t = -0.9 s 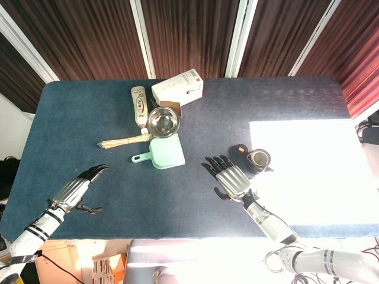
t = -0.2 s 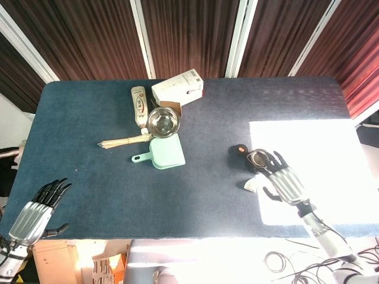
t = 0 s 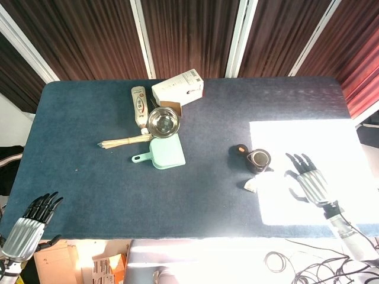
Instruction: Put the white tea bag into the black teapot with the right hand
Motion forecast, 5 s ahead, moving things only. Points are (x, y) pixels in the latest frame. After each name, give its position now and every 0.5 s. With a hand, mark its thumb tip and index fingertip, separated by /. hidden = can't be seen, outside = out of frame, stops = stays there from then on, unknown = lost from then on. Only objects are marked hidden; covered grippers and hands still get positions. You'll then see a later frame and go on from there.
white tea bag: (250, 186) (250, 186) (250, 186) (250, 186) (250, 186) (250, 186) (258, 182) (255, 171) (258, 157) (265, 153) (264, 156)
left robot hand: (61, 235)/(63, 198) (66, 246)/(67, 209) (64, 246)/(66, 209) (63, 246)/(65, 210) (63, 247)/(64, 210) (62, 246)/(63, 209) (63, 246)/(63, 209) (62, 246)/(63, 208) (61, 244)/(62, 206) (60, 243)/(60, 206) (59, 242)/(58, 205)
right robot hand: (290, 188)/(285, 174) (289, 195)/(287, 184) (282, 196)/(281, 187) (280, 194)/(279, 189) (279, 193)/(279, 190) (280, 189)/(280, 186) (279, 177)/(280, 174) (280, 160)/(280, 157) (283, 141)/(283, 138) (283, 134)/(284, 131) (280, 140)/(280, 137)

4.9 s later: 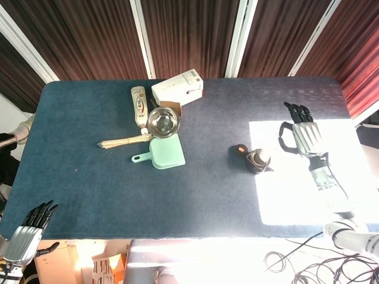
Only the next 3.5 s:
left robot hand: (59, 243)/(59, 205) (57, 242)/(56, 204) (57, 242)/(56, 204) (57, 243)/(56, 204) (57, 242)/(55, 204) (55, 241)/(52, 203) (52, 238)/(46, 200) (52, 238)/(44, 198)
right robot hand: (280, 138)/(280, 135) (280, 146)/(281, 144) (297, 151)/(294, 137) (282, 162)/(271, 151) (275, 166)/(266, 156) (273, 169)/(264, 158) (294, 174)/(283, 155) (322, 207)/(319, 179)

